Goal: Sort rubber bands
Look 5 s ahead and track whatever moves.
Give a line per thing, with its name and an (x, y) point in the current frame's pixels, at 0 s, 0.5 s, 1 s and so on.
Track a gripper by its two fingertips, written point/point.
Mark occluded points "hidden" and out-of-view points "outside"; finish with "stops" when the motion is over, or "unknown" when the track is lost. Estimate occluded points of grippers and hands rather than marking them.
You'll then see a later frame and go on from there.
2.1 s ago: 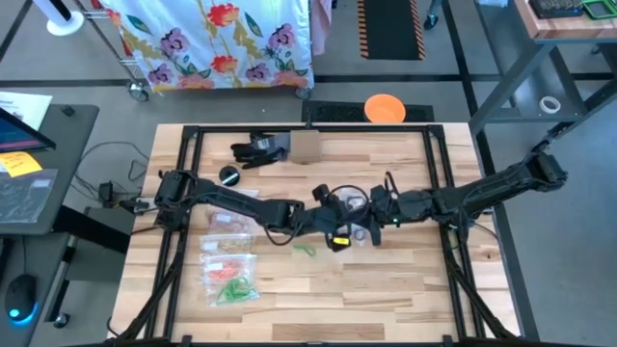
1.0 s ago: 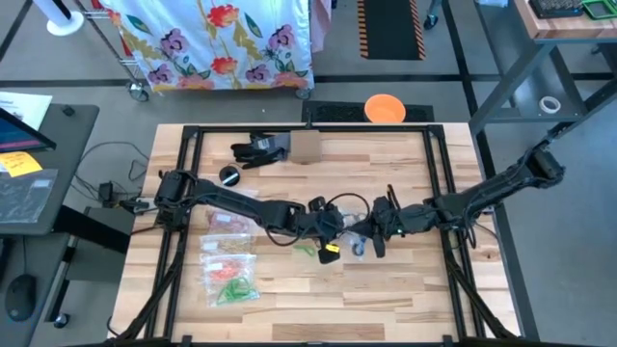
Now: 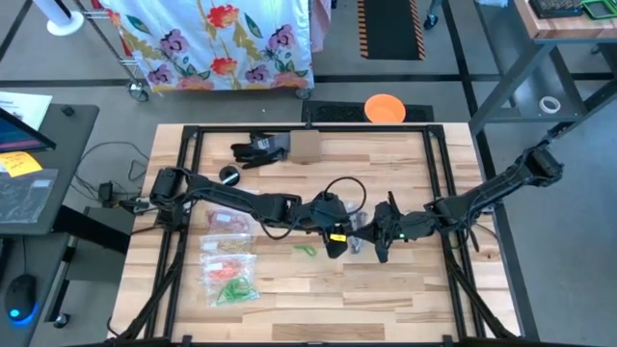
bundle of black rubber bands: (348, 235) (341, 241) (341, 243) (342, 245) (345, 246) (350, 245) hidden hidden hidden hidden (345, 251)
robot's left gripper: (350, 222)/(352, 229) (334, 223)/(336, 234) (327, 232)/(331, 242) (332, 238)/(335, 248) (338, 239)/(338, 239) (351, 227)/(351, 227) (353, 227)/(353, 227) (352, 235)/(352, 235) (353, 232)/(353, 232) (357, 226)/(357, 226) (345, 229)/(347, 235)

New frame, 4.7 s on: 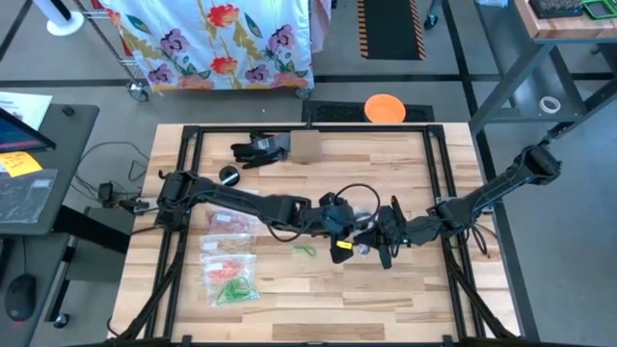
clear zip bag containing black rubber bands: (363, 231) (351, 234) (350, 235) (346, 231) (345, 230) (345, 228) (344, 227) (344, 227) (345, 228) (349, 233) (353, 234)
bundle of black rubber bands: hidden (345, 251) (347, 254) (345, 253) (345, 252) (344, 252) (344, 251) (343, 248) (343, 245) (345, 240) (346, 236)
robot's left gripper: (355, 227)/(356, 228) (340, 224)/(341, 232) (313, 249)/(314, 258) (332, 263)/(333, 272) (333, 264)/(334, 273) (332, 259)/(334, 267) (338, 264)/(338, 272) (338, 257)/(339, 265) (342, 253)/(342, 253) (347, 235)/(347, 235) (345, 226)/(345, 226)
robot's right gripper: (354, 239)/(354, 239) (353, 238)/(353, 238) (352, 235)/(352, 235) (351, 231)/(351, 231) (349, 226)/(349, 226) (349, 227)/(349, 227) (350, 231)/(350, 231) (349, 227)/(349, 227) (349, 229)/(349, 229) (351, 234)/(351, 234) (351, 234)/(351, 234)

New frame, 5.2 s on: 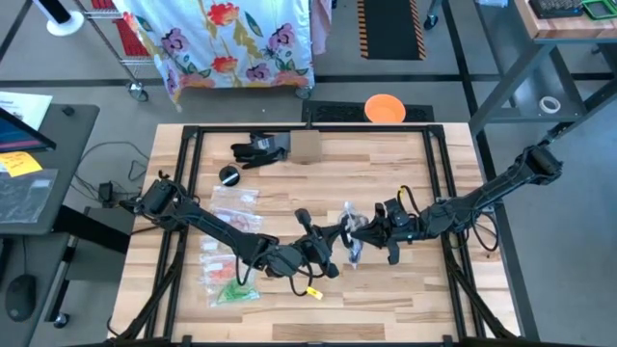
clear zip bag containing black rubber bands: (354, 234) (355, 235) (358, 234) (355, 230) (350, 227) (349, 231) (354, 253) (355, 275) (353, 290) stops
bundle of black rubber bands: (346, 234) (348, 237) (353, 230) (352, 228) (348, 228) (347, 231) (351, 249) (352, 271) (349, 285) stops
robot's left gripper: (344, 224)/(344, 224) (350, 231)/(350, 231) (358, 228)/(358, 228) (359, 227)/(360, 234) (350, 213)/(352, 228) (339, 238)/(338, 253) (319, 249)/(318, 263) (336, 242)/(332, 253) (339, 254)/(332, 264) (345, 259)/(337, 269) (346, 265)/(338, 274)
robot's right gripper: (351, 234)/(351, 234) (351, 234)/(351, 234) (351, 235)/(351, 235) (351, 236)/(351, 236) (351, 236)/(351, 236) (351, 235)/(351, 235) (361, 261)/(361, 261) (357, 280)/(357, 280) (358, 291)/(358, 291) stops

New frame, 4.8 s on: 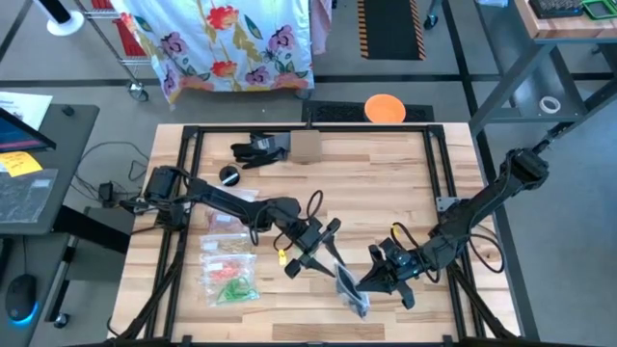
clear zip bag containing black rubber bands: (352, 290) (348, 282) (344, 274) (339, 266) (326, 256) (328, 253) stops
bundle of black rubber bands: (348, 285) (345, 278) (343, 271) (338, 263) (325, 254) stops
robot's left gripper: (344, 266)/(335, 276) (351, 260)/(349, 264) (346, 274)/(346, 274) (335, 257)/(335, 257) (321, 249)/(321, 249) (324, 247)/(324, 247) stops
robot's right gripper: (356, 288)/(356, 288) (356, 288)/(356, 288) (358, 290)/(356, 285) (352, 267)/(352, 257) (341, 246)/(342, 236) (333, 241)/(333, 229) (324, 244)/(324, 232) (324, 242)/(324, 235) (325, 241)/(325, 239) stops

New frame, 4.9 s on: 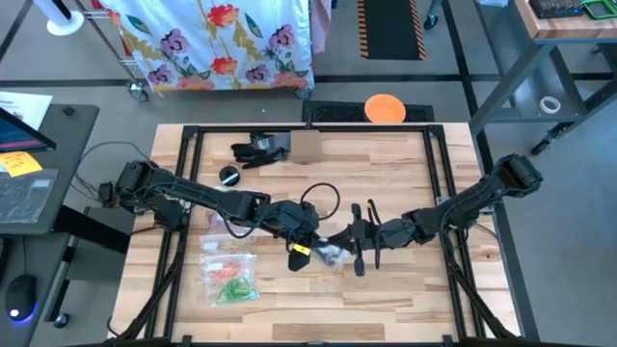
robot's right gripper: (325, 241)/(325, 240) (327, 243)/(327, 243) (328, 249)/(328, 249) (328, 250)/(328, 247) (325, 254)/(324, 242) (325, 253)/(324, 240) (325, 251)/(324, 242) stops

